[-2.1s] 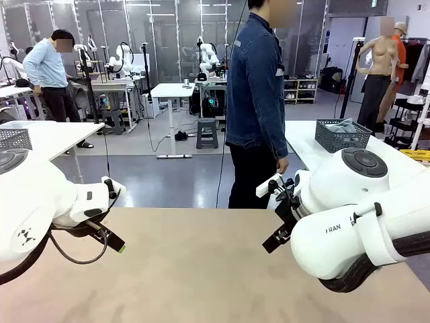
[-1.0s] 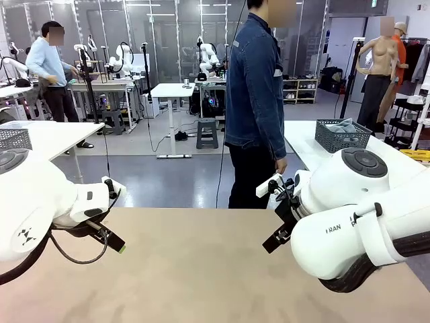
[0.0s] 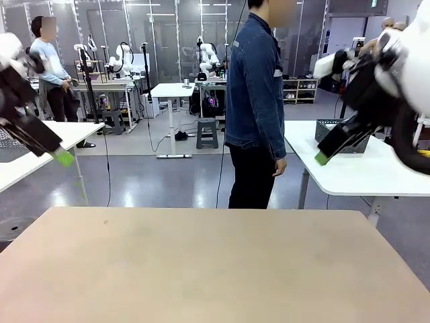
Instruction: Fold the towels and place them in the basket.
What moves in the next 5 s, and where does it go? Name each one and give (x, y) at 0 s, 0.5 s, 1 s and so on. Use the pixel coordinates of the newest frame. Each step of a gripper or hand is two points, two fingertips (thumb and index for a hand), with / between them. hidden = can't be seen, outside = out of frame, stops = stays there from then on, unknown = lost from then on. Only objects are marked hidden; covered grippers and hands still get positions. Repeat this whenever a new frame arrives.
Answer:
light blue towel: (341, 131) (341, 131) (341, 131) (341, 131) (341, 131) (341, 131) (341, 128) (339, 111) (335, 95) (330, 107) (325, 119)
dark gray plastic basket: (343, 136) (343, 136) (343, 136) (343, 136) (343, 136) (343, 136) (342, 134) (343, 116) (345, 94) stops
hand on the left: (280, 172)/(273, 176) (279, 172)/(272, 176) (279, 174)/(271, 178) (278, 180)/(270, 184) (286, 180)/(275, 183) (315, 147)/(311, 154) (345, 127)/(344, 136) (353, 110)/(353, 119) (351, 89)/(353, 98) stops
hand on the right: outside outside outside outside outside (306, 112)/(311, 114) (320, 112)/(326, 115) (324, 102)/(330, 103) (322, 83)/(329, 80) (322, 82)/(329, 77) (322, 82)/(329, 75)
robot's left gripper: (70, 166)/(47, 157) (35, 120)/(13, 115) (36, 109)/(13, 106) stops
robot's right gripper: (348, 147)/(319, 162) (379, 111)/(346, 126) (384, 108)/(350, 124) stops

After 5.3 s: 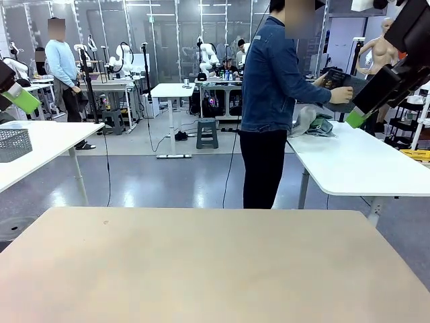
light blue towel: (322, 127) hidden (322, 127) (322, 127) (322, 127) (322, 127) (322, 125) (324, 119) (323, 102) (321, 106) (293, 148)
dark gray plastic basket: (343, 91) (325, 132) (328, 150) (371, 159) (392, 161) stops
green towel: (317, 122) hidden (317, 122) hidden (317, 122) (317, 122) (317, 122) (317, 120) (312, 119) (309, 124) (308, 124)
green towel: (323, 121) hidden (323, 121) hidden hidden (323, 121) (323, 121) (325, 122) (334, 120) (339, 124) (339, 124)
off-white towel: (302, 122) (302, 122) (302, 122) (302, 122) hidden (302, 122) (302, 122) (302, 123) (300, 128) stops
gray-blue towel: (322, 131) hidden (322, 131) (322, 131) (322, 131) (322, 131) (322, 131) (324, 131) (330, 132) stops
hand on the left: (351, 88)/(352, 94) (336, 123)/(337, 132) (337, 145)/(339, 153) (279, 185)/(273, 194) (275, 180)/(270, 186) (284, 184)/(273, 188) (298, 175)/(286, 180) (288, 174)/(276, 179) (310, 146)/(302, 153) (326, 110)/(323, 119) (298, 123)/(295, 132)
hand on the right: (322, 81)/(329, 73) (312, 112)/(320, 113) (318, 131)/(326, 134) (349, 141)/(360, 143) (368, 137)/(382, 133) (312, 135)/(318, 134) (321, 125)/(329, 123) (328, 109)/(333, 106) (327, 78)/(330, 74) (328, 77)/(333, 72) (305, 107)/(312, 108)

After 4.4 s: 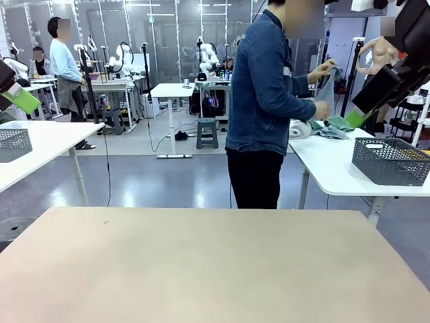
light blue towel: (325, 96) (304, 144) (248, 164) (202, 189) (197, 232) (193, 275) (194, 264) stops
hand on the left: (329, 108)/(326, 116) (314, 119)/(310, 129) (235, 139)/(234, 146) (169, 161)/(170, 166) (159, 194)/(157, 200) (148, 227)/(145, 233) (155, 219)/(153, 227) (159, 201)/(154, 207) (176, 206)/(170, 212) (219, 191)/(212, 197) (269, 170)/(259, 175)
hand on the right: (331, 71)/(336, 64) (313, 102)/(321, 102) (272, 130)/(277, 133) (240, 161)/(242, 166) (244, 199)/(247, 206) (247, 238)/(251, 246) (242, 228)/(246, 234) (259, 194)/(270, 201) (260, 167)/(268, 173) (270, 145)/(276, 149) (284, 124)/(290, 124)
robot's left gripper: (34, 108)/(11, 106) (34, 108)/(11, 106) (34, 108)/(11, 106) (34, 108)/(11, 106) (34, 108)/(11, 106) (34, 108)/(11, 106) (34, 108)/(11, 106) (34, 108)/(11, 106) (34, 108)/(11, 106) (35, 117)/(14, 110) (26, 198)/(32, 166)
robot's right gripper: (384, 107)/(351, 122) (384, 107)/(351, 122) (384, 107)/(351, 122) (384, 107)/(351, 122) (384, 107)/(351, 122) (384, 107)/(351, 122) (384, 107)/(351, 122) (384, 107)/(351, 122) (384, 107)/(351, 122) (382, 108)/(350, 124) (336, 161)/(325, 194)

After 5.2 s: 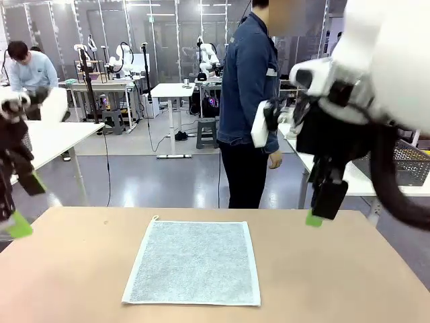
green towel: hidden hidden hidden hidden hidden hidden hidden (352, 106) (327, 149) (318, 149) (317, 147)
hand on the left: (277, 164)/(269, 168) (275, 168)/(267, 172) outside outside outside outside outside (349, 81)/(351, 87) (316, 145)/(312, 154) (301, 143)/(296, 151) (334, 133)/(331, 141)
hand on the right: (283, 120)/(290, 121) outside outside outside outside outside outside (320, 82)/(325, 77) outside outside outside
robot's left gripper: (26, 228)/(40, 189) (30, 287)/(49, 243) (63, 296)/(75, 252) (75, 301)/(86, 260) (75, 301)/(86, 259) (98, 305)/(110, 266) (114, 307)/(124, 272) (116, 319)/(127, 285) outside/(125, 294) outside/(126, 297) outside/(128, 296)
robot's right gripper: (317, 181)/(314, 218) (290, 215)/(290, 254) (285, 233)/(289, 274) (283, 244)/(287, 285) (283, 244)/(287, 285) (270, 267)/(274, 308) (263, 279)/(266, 319) (258, 286)/outside (259, 288)/outside (258, 290)/outside (254, 291)/outside

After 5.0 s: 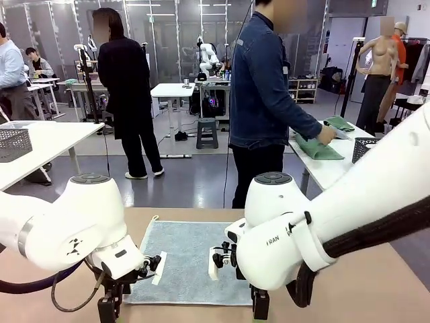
light blue towel: (195, 262) (195, 262) (195, 262) (195, 262) (193, 266) (193, 267) (192, 269) (187, 273) (187, 268) (187, 264) (187, 263)
green towel: (317, 147) (318, 148) (318, 148) (318, 148) (316, 144) (314, 137) (316, 137) (319, 140) hidden hidden hidden
hand on the left: (334, 133)/(331, 141) (340, 138)/(336, 146) (338, 143)/(336, 150) (327, 148)/(331, 156) (318, 142)/(318, 150) (283, 166)/(278, 171) outside outside outside outside outside
hand on the right: outside outside outside outside (306, 127)/(311, 129) (302, 123)/(312, 121) (314, 120)/(323, 120) (323, 135)/(329, 137) outside outside outside
robot's left gripper: outside/(128, 296) outside/(130, 297) outside/(131, 299) (126, 319)/(130, 302) (128, 314)/(130, 310) (130, 311)/(131, 309) (128, 292)/(129, 290) (123, 279)/(124, 277) (125, 261)/(125, 259) (129, 240)/(130, 238) (134, 239)/(134, 238)
robot's right gripper: (254, 291)/outside (254, 292)/outside (254, 297)/(255, 319) (254, 298)/(255, 312) (254, 304)/(254, 308) (254, 304)/(254, 308) (253, 292)/(253, 296) (248, 281)/(248, 285) (246, 250)/(246, 254) (244, 236)/(244, 239) (243, 235)/(243, 237)

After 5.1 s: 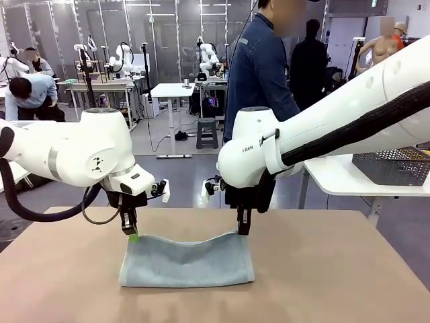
green towel: hidden hidden (330, 159) (346, 170) stops
hand on the left: outside outside (333, 159)/(331, 165) (353, 170)/(352, 177) (357, 174)/(353, 183) (353, 171)/(349, 180) outside outside outside outside outside
robot's left gripper: (134, 239)/(134, 238) (135, 243)/(135, 241) (134, 242)/(134, 240) (137, 240)/(137, 239) (136, 245)/(138, 238) (139, 245)/(143, 226) (136, 244)/(140, 222) (136, 245)/(140, 222) (134, 244)/(134, 222) (113, 250)/(102, 226) (102, 251)/(90, 226)
robot's right gripper: (242, 234)/(242, 237) (241, 234)/(241, 237) (240, 234)/(240, 237) (241, 238)/(241, 241) (242, 236)/(242, 240) (239, 226)/(241, 243) (238, 220)/(240, 240) (238, 220)/(240, 240) (240, 219)/(235, 239) (257, 234)/(236, 248) (260, 236)/(236, 248)

